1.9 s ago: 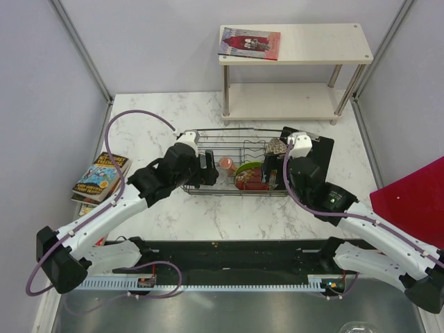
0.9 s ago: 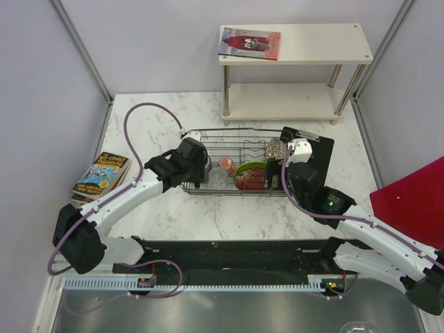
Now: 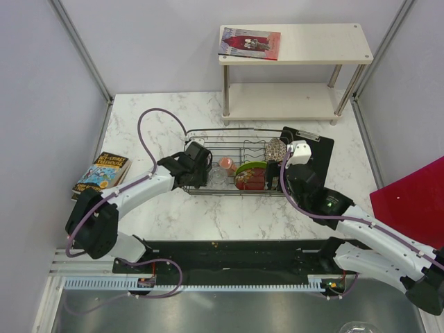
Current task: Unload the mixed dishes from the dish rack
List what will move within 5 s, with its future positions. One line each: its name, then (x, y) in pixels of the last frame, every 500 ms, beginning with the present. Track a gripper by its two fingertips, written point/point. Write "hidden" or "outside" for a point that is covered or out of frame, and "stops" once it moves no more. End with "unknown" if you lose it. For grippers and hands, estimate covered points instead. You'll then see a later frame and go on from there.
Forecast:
dark gray mug: (202, 164) (202, 164) (202, 164) (200, 164) (199, 149) (199, 132) (210, 122) (210, 129) (209, 133) stops
robot's left gripper: (190, 180)/(203, 180) (193, 181)/(204, 181) (195, 182)/(202, 182) (195, 183)/(198, 183) (193, 168)/(196, 168) (207, 151)/(210, 151) (220, 142)/(219, 141) (217, 150)/(216, 149) (217, 155)/(215, 154) stops
robot's right gripper: (265, 173)/(289, 170) (264, 175)/(287, 172) (264, 175)/(287, 172) (264, 175)/(287, 172) (264, 175)/(287, 172) (266, 166)/(290, 164) (254, 154)/(273, 150) (232, 142)/(247, 136) (218, 129)/(230, 125) (219, 131)/(225, 129) (219, 132)/(219, 132)

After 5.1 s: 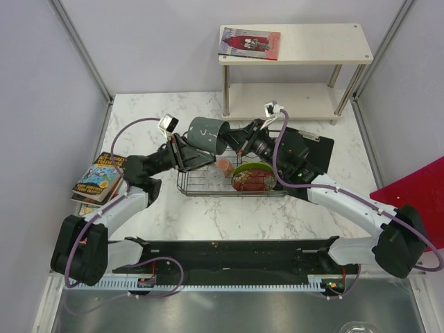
dark gray mug: (207, 135) (238, 134) (308, 108) (336, 131) (346, 148) stops
robot's left gripper: (216, 158)/(214, 157) (211, 150)/(213, 146) (198, 167)/(208, 156) (193, 182)/(205, 172) (192, 187)/(204, 177) (191, 187)/(204, 178) (191, 187)/(204, 178) (187, 187)/(202, 180) (185, 175)/(204, 171) (199, 173)/(221, 173) (202, 176)/(225, 177)
robot's right gripper: (220, 132)/(220, 132) (253, 129)/(253, 129) (324, 113)/(324, 113) (349, 138)/(349, 138) (357, 155)/(357, 155) (350, 149)/(357, 155) (347, 129)/(359, 144) (293, 107)/(306, 118) (251, 149)/(268, 147) (255, 157)/(273, 154) (253, 162)/(269, 160)

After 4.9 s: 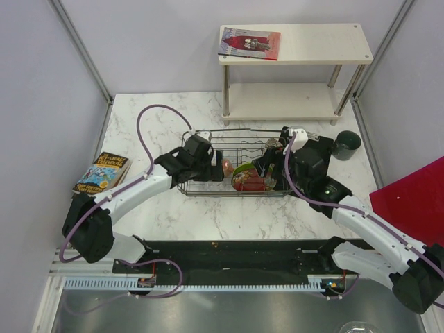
clear drinking glass: (215, 177) hidden hidden (222, 157) (224, 156) (226, 160) (233, 157) (305, 128) (342, 112) (348, 125) (348, 141)
robot's left gripper: (200, 175)/(223, 176) (209, 181)/(228, 184) (206, 173)/(223, 175) (212, 163)/(222, 166) (222, 156)/(218, 155) (223, 164)/(217, 164) (225, 166)/(219, 165) (203, 163)/(214, 157) (193, 178)/(207, 170) (192, 185)/(207, 177) (192, 188)/(207, 180)
robot's right gripper: (253, 161)/(270, 159) (252, 164)/(269, 162) (253, 164)/(270, 161) (255, 161)/(270, 159) (250, 164)/(261, 158) (238, 157)/(246, 151) (240, 154)/(240, 154) (316, 120)/(316, 120) (352, 123)/(352, 123) (366, 139)/(366, 139) (358, 147)/(358, 147)

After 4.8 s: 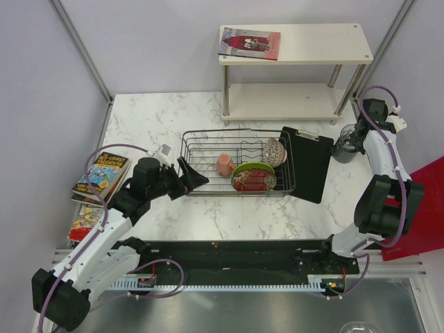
small pink mug: (225, 165) (225, 165) (225, 165) (225, 165) (225, 165) (225, 165) (223, 160) (220, 152) (216, 154) (221, 151) (226, 151)
robot's left gripper: (192, 188)/(207, 180) (192, 188)/(207, 180) (192, 186)/(208, 179) (203, 161)/(224, 158) (210, 165)/(233, 163) (215, 164)/(234, 161) (215, 163)/(230, 161) (207, 146)/(223, 145) (204, 155)/(212, 150) (219, 145)/(217, 141) (224, 151)/(221, 147)
robot's right gripper: (359, 147)/(359, 147) (352, 134)/(359, 145) (300, 109)/(309, 118) (261, 151)/(272, 152) (261, 155)/(272, 154) (259, 157)/(270, 156) (259, 157)/(270, 157) (261, 151)/(273, 150) (257, 153)/(268, 152) (250, 159)/(257, 157) (237, 156)/(244, 154)

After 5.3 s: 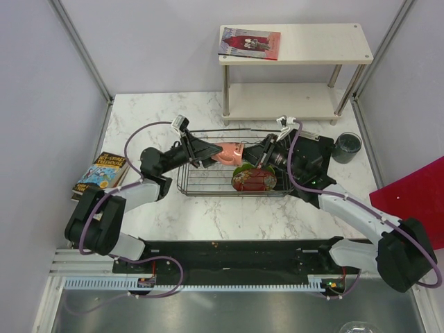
small pink mug: (228, 153) (245, 147) (321, 135) (336, 156) (347, 166) (349, 166) (347, 167) (341, 167) (338, 167) stops
robot's left gripper: (227, 154)/(223, 149) (216, 149)/(216, 139) (203, 165)/(211, 152) (198, 179)/(208, 164) (196, 182)/(207, 166) stops
robot's right gripper: (236, 152)/(236, 152) (260, 145)/(260, 145) (332, 142)/(332, 142) (347, 171)/(347, 171) (357, 179)/(357, 179) (357, 172)/(358, 174) (349, 177)/(351, 180) (343, 177)/(344, 179) (340, 177)/(341, 179) (343, 172)/(348, 179) (340, 164)/(346, 174)

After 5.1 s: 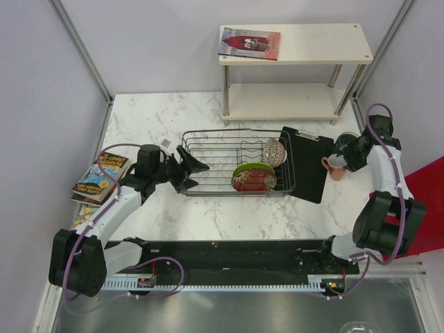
small pink mug: (336, 166) (329, 162) (329, 162) (329, 162) (329, 162) (330, 163) (333, 165) (336, 169) (340, 176) stops
robot's right gripper: (339, 157)/(345, 166) (336, 156)/(342, 166) (338, 156)/(344, 165) (337, 154)/(343, 164) (332, 151)/(339, 160) (333, 157)/(340, 166) (339, 172)/(339, 172) (349, 175)/(349, 175) (349, 185)/(349, 185) (342, 181)/(349, 190) (340, 174)/(350, 187)

